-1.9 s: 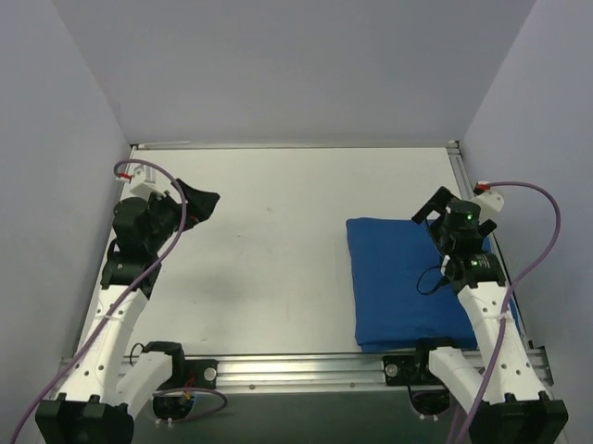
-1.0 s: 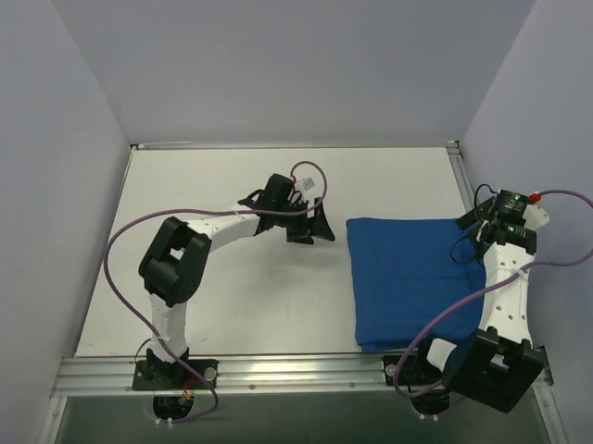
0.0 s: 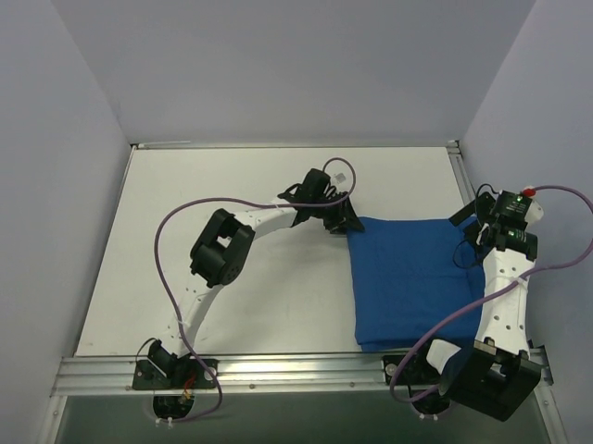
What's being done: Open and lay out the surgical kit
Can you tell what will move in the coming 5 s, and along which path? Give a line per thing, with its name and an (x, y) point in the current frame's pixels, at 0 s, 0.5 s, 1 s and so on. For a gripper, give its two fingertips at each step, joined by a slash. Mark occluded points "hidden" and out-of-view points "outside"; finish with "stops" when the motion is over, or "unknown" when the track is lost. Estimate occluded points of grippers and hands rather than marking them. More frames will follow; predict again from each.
blue surgical wrap cloth: (427, 282) (402, 273) (353, 260) (322, 257) (321, 260) (314, 256) (306, 230) (299, 202) (298, 188) stops
robot's left gripper: (356, 232)/(364, 228) (333, 228)/(334, 227) (254, 237)/(255, 236) (253, 269)/(256, 266) (240, 283)/(257, 268) (257, 243)/(274, 236) (263, 235)/(273, 231) (259, 204)/(267, 198) (255, 194)/(266, 186) (235, 183)/(252, 169) (233, 176)/(251, 163)
robot's right gripper: (456, 222)/(478, 249) (435, 225)/(459, 248) (369, 219)/(396, 233) (367, 233)/(395, 246) (367, 245)/(394, 257) (350, 247)/(371, 258) (334, 217)/(349, 223) (325, 184)/(338, 189) (319, 169)/(333, 173) (322, 172)/(344, 177) (337, 165)/(359, 168)

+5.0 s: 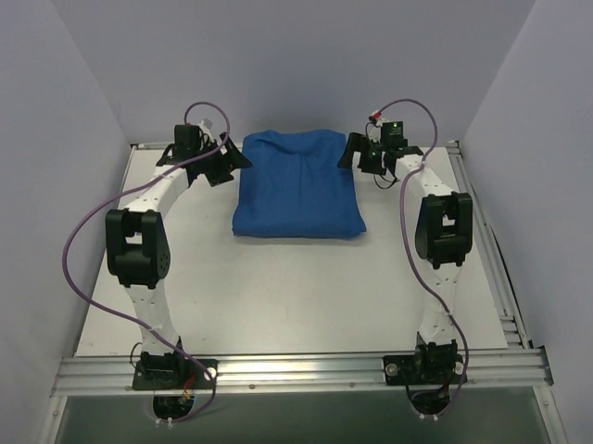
blue surgical wrap cloth: (298, 185) (298, 185) (298, 185) (298, 185) (298, 185) (298, 185) (298, 191) (301, 209) stops
robot's left gripper: (233, 176)/(251, 163) (235, 178)/(251, 165) (237, 182)/(253, 169) (238, 180)/(253, 168) (239, 181)/(253, 168) (238, 186)/(250, 173) (217, 169)/(231, 156) (214, 202)/(229, 190) (222, 215)/(241, 202) (233, 203)/(253, 192) (232, 203)/(252, 193)
robot's right gripper: (338, 165)/(359, 168) (333, 165)/(349, 167) (333, 164)/(346, 166) (335, 156)/(348, 157) (340, 150)/(342, 150) (331, 157)/(332, 157) (345, 212)/(345, 212) (358, 298)/(358, 298) (348, 306)/(373, 309) (314, 194)/(337, 192) (309, 182)/(329, 178)

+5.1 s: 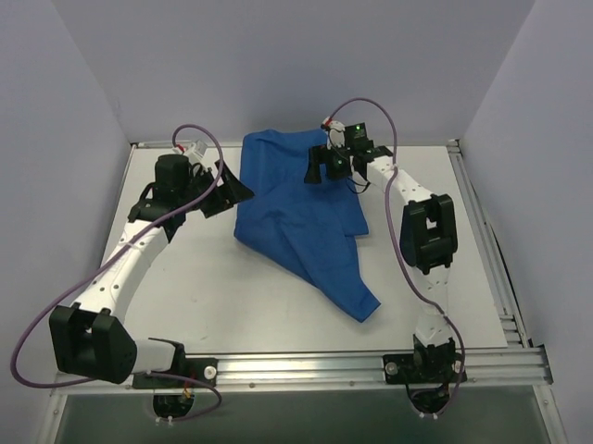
blue surgical wrap cloth: (303, 213) (303, 213) (303, 214) (300, 225) (296, 237) (297, 240) (297, 240) (297, 240) (297, 239) (297, 237) (298, 233)
robot's left gripper: (233, 204)/(253, 194) (235, 205)/(255, 194) (235, 205)/(255, 194) (215, 202)/(236, 192) (215, 219)/(236, 209) (220, 233)/(241, 223) (238, 265)/(259, 251) (244, 262)/(264, 249) (245, 251)/(264, 243) (262, 246)/(285, 245) (270, 247)/(297, 249)
robot's right gripper: (305, 181)/(324, 175) (300, 179)/(313, 174) (295, 181)/(295, 181) (249, 235)/(249, 235) (251, 384)/(269, 366) (310, 272)/(339, 275) (361, 263)/(388, 274) (351, 275)/(370, 283) (343, 280)/(344, 281) (317, 237)/(318, 237) (296, 203)/(296, 204)

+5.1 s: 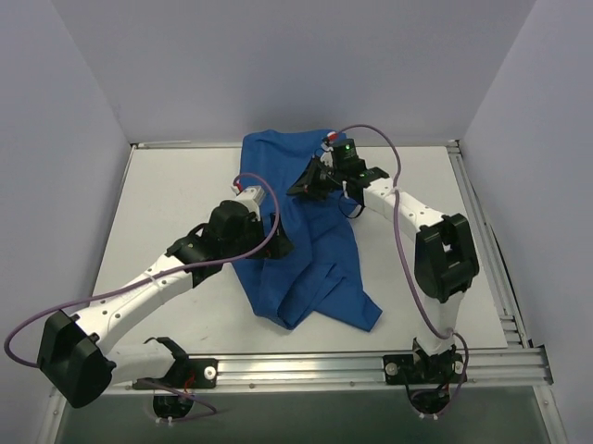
blue surgical wrap cloth: (298, 232) (298, 233) (298, 233) (298, 232) (296, 231) (292, 231) (278, 249) (270, 258) stops
robot's left gripper: (266, 245)/(294, 246) (260, 247)/(288, 245) (268, 259)/(297, 258) (281, 256)/(282, 256) (253, 251)/(253, 251) (235, 253)/(235, 253) (156, 286)/(167, 271) (165, 264)/(194, 244) (241, 183)/(272, 182) (266, 163)/(292, 174) (279, 188)/(296, 199)
robot's right gripper: (289, 194)/(289, 194) (313, 205)/(327, 211) (340, 240)/(353, 244) (319, 272)/(332, 273) (314, 276)/(323, 277) (308, 269)/(320, 270) (306, 243)/(318, 244) (313, 230)/(325, 232) (330, 201)/(342, 205) (338, 195)/(351, 198) (344, 194)/(357, 199)

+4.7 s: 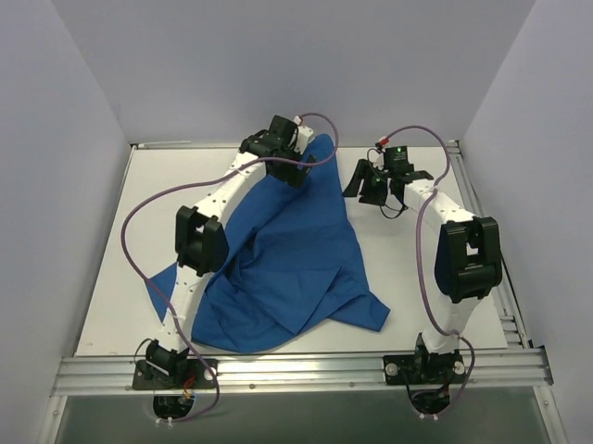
blue surgical wrap cloth: (270, 258) (271, 258) (252, 248) (237, 241) stops
robot's left gripper: (277, 172)/(301, 185) (279, 187)/(283, 189) (176, 136)/(178, 136) (141, 148)/(165, 138) (200, 215)/(224, 204) (226, 246)/(245, 238) (250, 225)/(250, 225) (283, 193)/(283, 193) stops
robot's right gripper: (344, 195)/(357, 199) (345, 196)/(357, 201) (342, 201)/(354, 205) (328, 206)/(341, 209) (324, 211)/(338, 213) (332, 227)/(345, 228) (336, 226)/(350, 227) (297, 199)/(309, 200) (269, 229)/(281, 225) (270, 223)/(283, 219) (267, 228)/(279, 224)

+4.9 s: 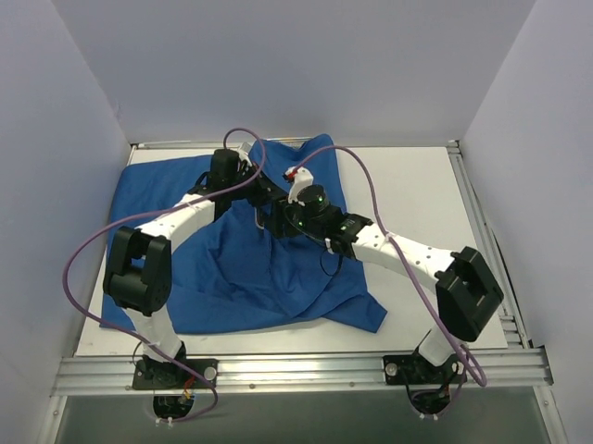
blue surgical wrap cloth: (237, 241) (238, 241) (239, 240) (266, 237) (287, 236) (290, 235) stops
robot's left gripper: (287, 194)/(287, 194) (285, 192)/(286, 190) (200, 174)/(203, 171) (203, 201)/(203, 201) (201, 195)/(201, 195) (188, 196)/(188, 196) (185, 190)/(185, 190) (180, 185)/(180, 185) (172, 168)/(173, 167) (171, 206)/(171, 206) (170, 237)/(170, 237)
robot's right gripper: (268, 225)/(280, 220) (270, 226)/(270, 226) (317, 193)/(317, 193) (458, 197)/(458, 197) (464, 223)/(464, 223) (412, 183)/(427, 188) (388, 179)/(399, 183) (378, 180)/(390, 183) (374, 182)/(385, 186) (368, 183)/(376, 187) (377, 195)/(385, 199)

